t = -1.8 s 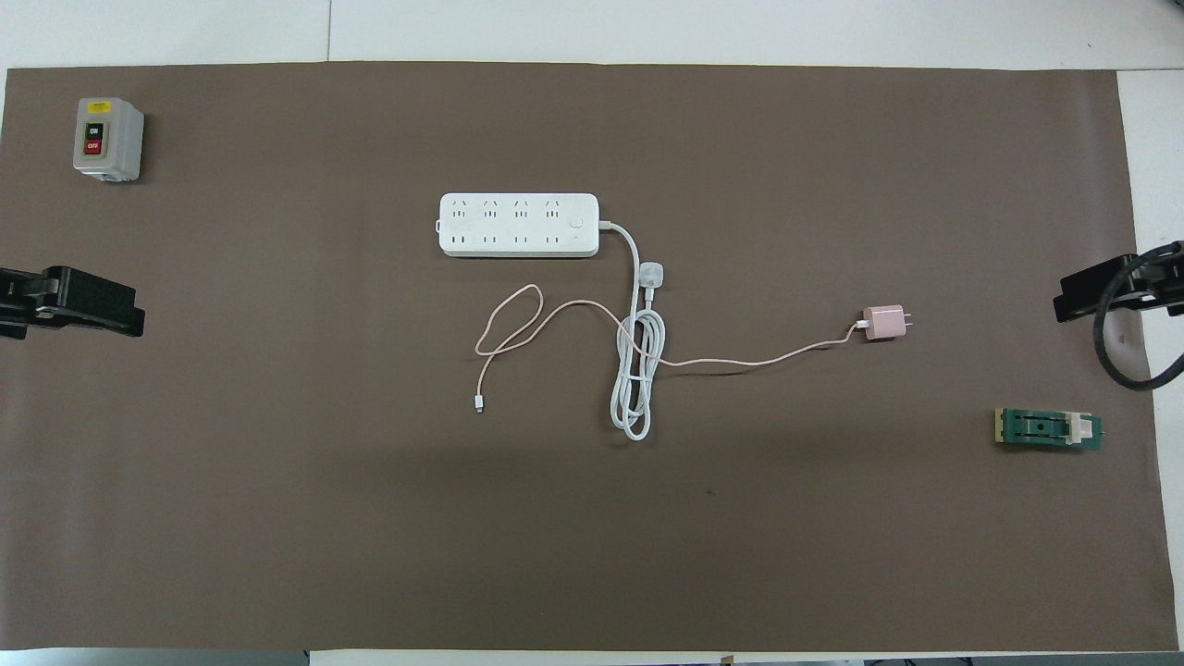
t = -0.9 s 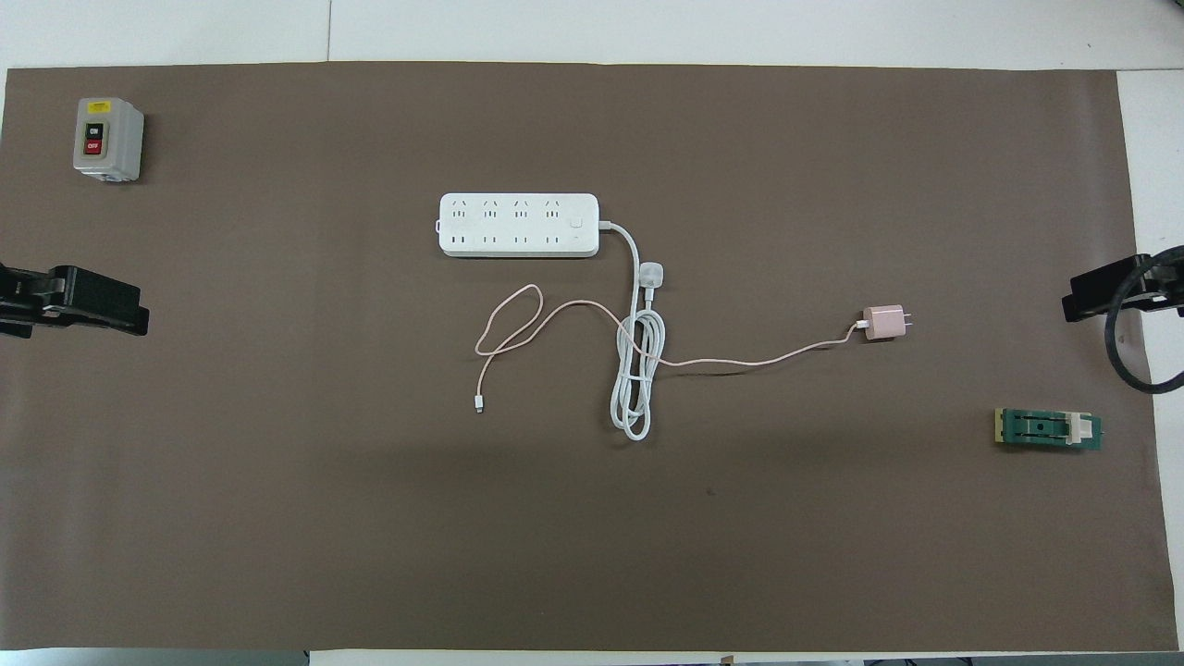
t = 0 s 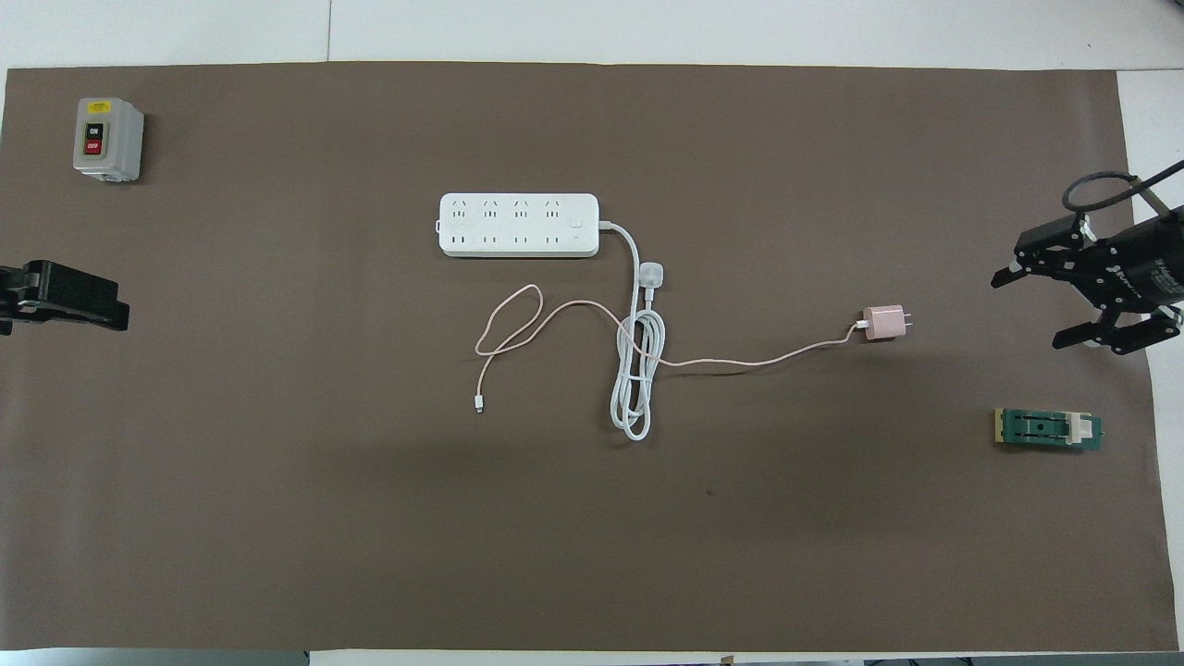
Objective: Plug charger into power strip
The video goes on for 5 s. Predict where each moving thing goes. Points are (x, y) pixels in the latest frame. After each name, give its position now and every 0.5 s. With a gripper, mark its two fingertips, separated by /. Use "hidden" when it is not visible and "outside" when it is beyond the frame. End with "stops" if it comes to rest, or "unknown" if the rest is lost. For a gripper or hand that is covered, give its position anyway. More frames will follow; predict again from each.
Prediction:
pink charger with cable: (884, 322) (884, 322) (884, 322) (884, 322) (884, 321) (876, 309) (826, 278) (693, 238) (563, 249) (527, 256) (520, 259)
robot's left gripper: (115, 318)/(4, 323) (180, 282)/(86, 291) (362, 242)/(296, 255) (454, 172)/(426, 209) (483, 180)/(482, 212) (503, 236)/(507, 260) (510, 252)/(517, 274) (523, 261)/(530, 282) (521, 258)/(529, 279) stops
robot's right gripper: (1053, 337)/(995, 280) (971, 343)/(940, 278) (918, 356)/(893, 296) (908, 351)/(886, 291) (896, 351)/(878, 294) (881, 334)/(872, 303) (851, 287)/(842, 254) (704, 249)/(696, 212) (558, 276)/(551, 237) (531, 277)/(526, 239) (526, 278)/(521, 239)

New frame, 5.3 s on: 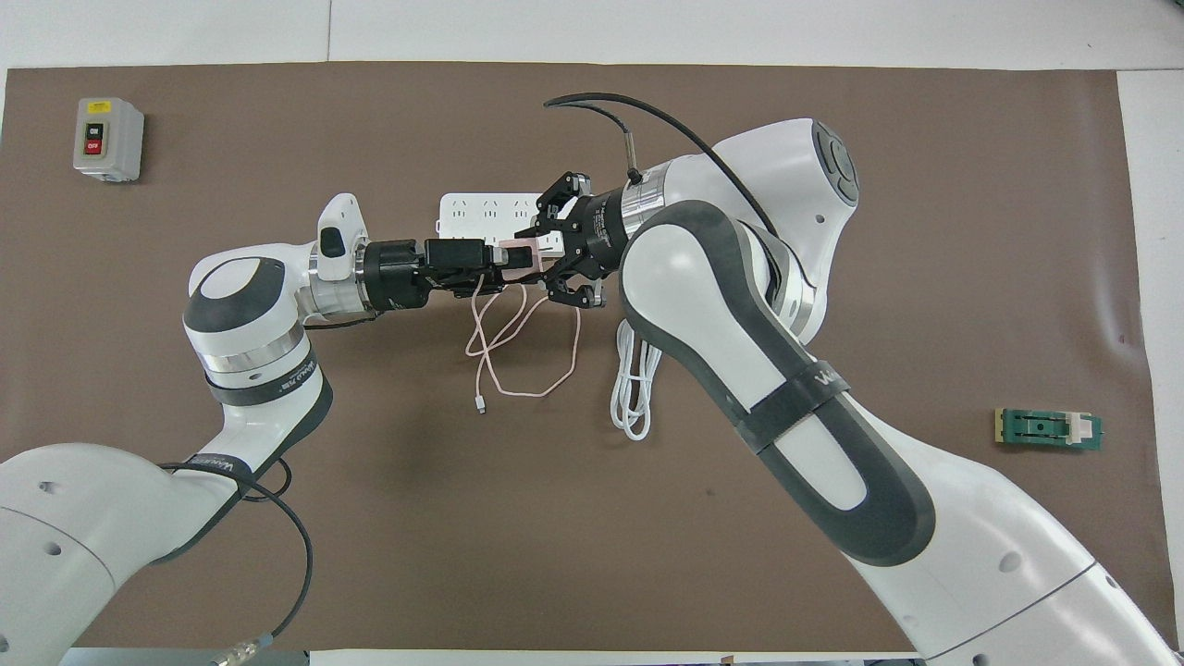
pink charger with cable: (520, 257) (522, 255) (520, 254) (516, 253) (430, 248) (296, 267) (173, 297) (147, 293) (180, 301) (271, 269) (374, 220)
robot's left gripper: (527, 254)/(533, 268) (517, 248)/(524, 264) (511, 249)/(517, 260) (510, 252)/(514, 259) (444, 250)/(440, 251) (290, 272)/(270, 274) (171, 298)/(144, 301) (131, 290)/(102, 297) (189, 297)/(157, 306) (283, 258)/(255, 274) (385, 210)/(370, 233)
robot's right gripper: (527, 277)/(522, 239) (528, 276)/(523, 237) (527, 273)/(522, 234) (527, 278)/(523, 227) (601, 240)/(602, 160) (799, 232)/(780, 148) (928, 248)/(868, 190) (1063, 225)/(980, 213) (1163, 257)/(1067, 260) outside/(1095, 330) outside/(1097, 322)

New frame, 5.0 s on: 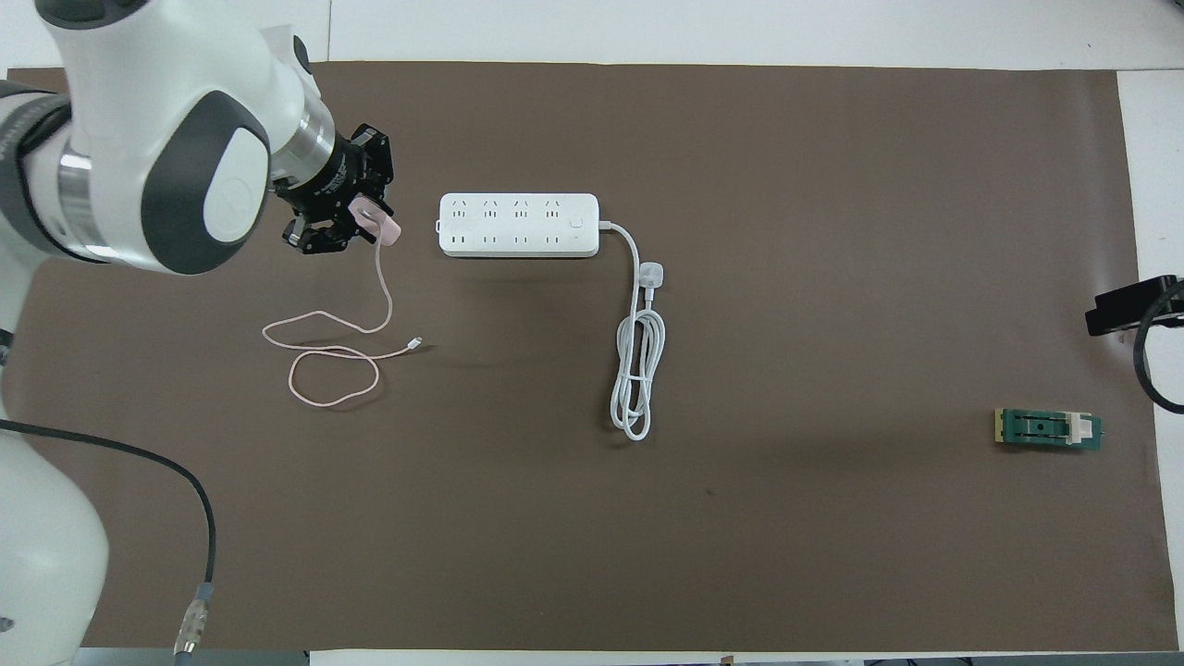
pink charger with cable: (374, 220) (398, 211) (430, 216) (445, 224) (448, 227) (448, 228) (449, 228) (455, 231) stops
robot's left gripper: (384, 210)/(368, 233) (404, 193)/(401, 218) (434, 202)/(434, 226) (447, 214)/(448, 237) (447, 215)/(448, 238) (447, 215)/(449, 238) (448, 215)/(449, 238) stops

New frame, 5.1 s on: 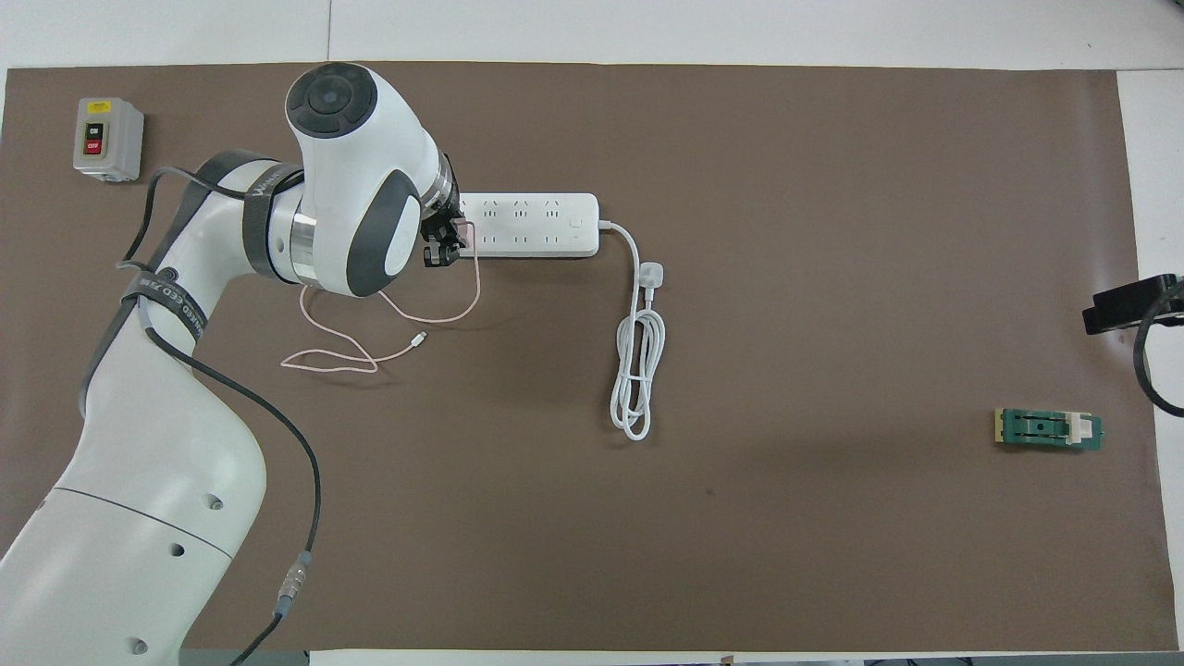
robot's left gripper: (456, 220)/(456, 242) (452, 219)/(452, 241) (452, 219)/(452, 241) (453, 219)/(453, 241) (455, 219)/(455, 242) (456, 220)/(456, 243) (456, 220)/(456, 243) (421, 183)/(417, 239) (287, 130)/(257, 206) (114, 145)/(44, 208) (13, 191)/outside

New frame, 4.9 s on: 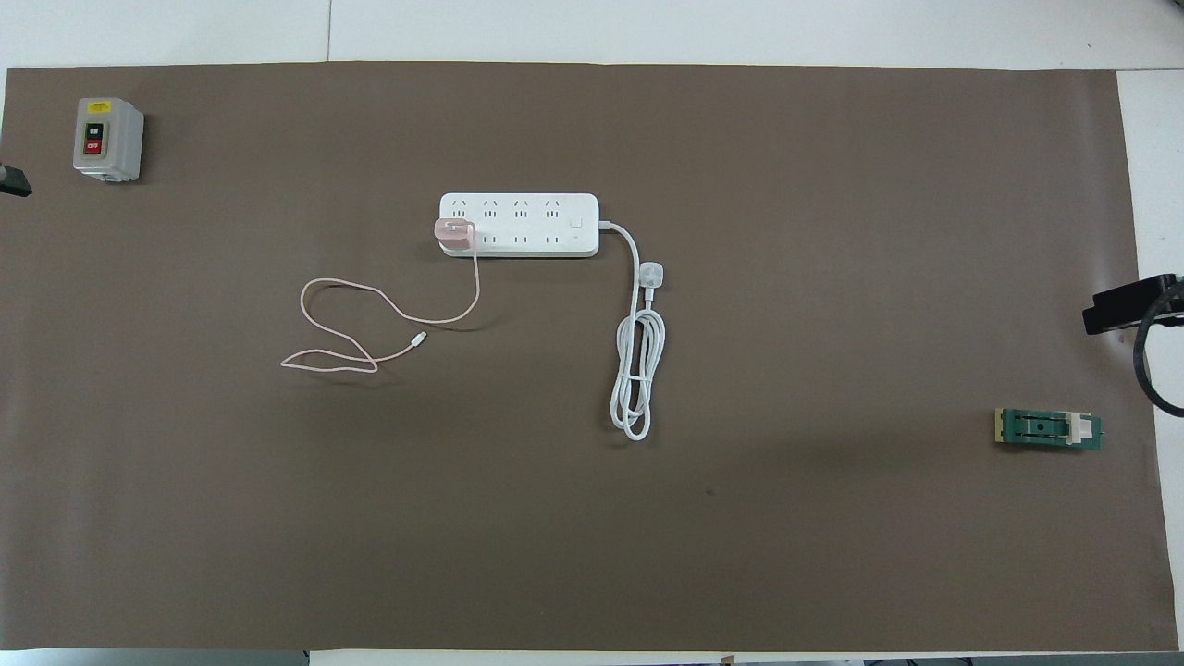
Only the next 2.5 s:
robot's left gripper: (12, 185)/outside (103, 243)/(8, 275) (102, 277)/(3, 316) (103, 307)/outside (112, 309)/outside (122, 310)/(11, 322)

